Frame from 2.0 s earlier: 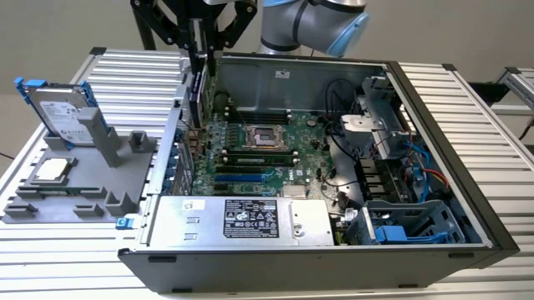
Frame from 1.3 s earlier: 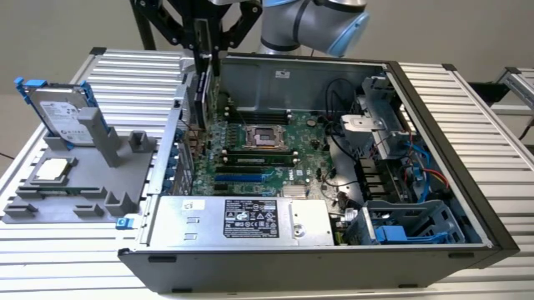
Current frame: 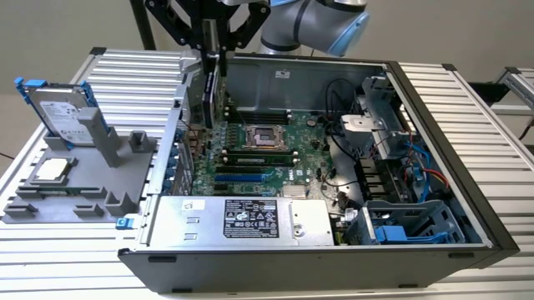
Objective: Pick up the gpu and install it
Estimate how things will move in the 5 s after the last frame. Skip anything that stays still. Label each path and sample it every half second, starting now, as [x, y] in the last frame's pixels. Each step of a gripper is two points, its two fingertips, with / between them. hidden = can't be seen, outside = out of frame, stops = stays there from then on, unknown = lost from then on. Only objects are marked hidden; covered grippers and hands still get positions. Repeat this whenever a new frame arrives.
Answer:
black graphics card: [213, 92] [215, 92] [218, 92] [220, 92] [223, 92] [225, 92] [227, 92] [229, 92] [231, 92] stops
gripper: [217, 73]/[217, 73] [220, 73]/[220, 73] [222, 73]/[222, 73] [225, 74]/[225, 74] [227, 74]/[227, 74] [229, 74]/[229, 74] [231, 74]/[231, 74] [233, 74]/[233, 74] [235, 74]/[235, 74] stops

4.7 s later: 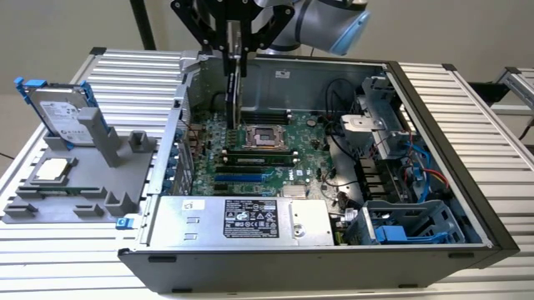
black graphics card: [233, 92] [235, 92] [236, 92] [237, 92] [238, 92] [239, 92] [241, 92] stops

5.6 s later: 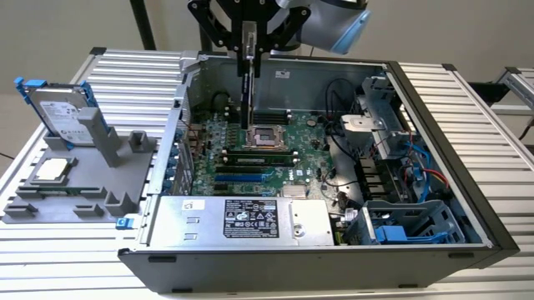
black graphics card: [247, 92] [249, 92] [251, 92] [252, 92] [254, 92] [255, 92] stops

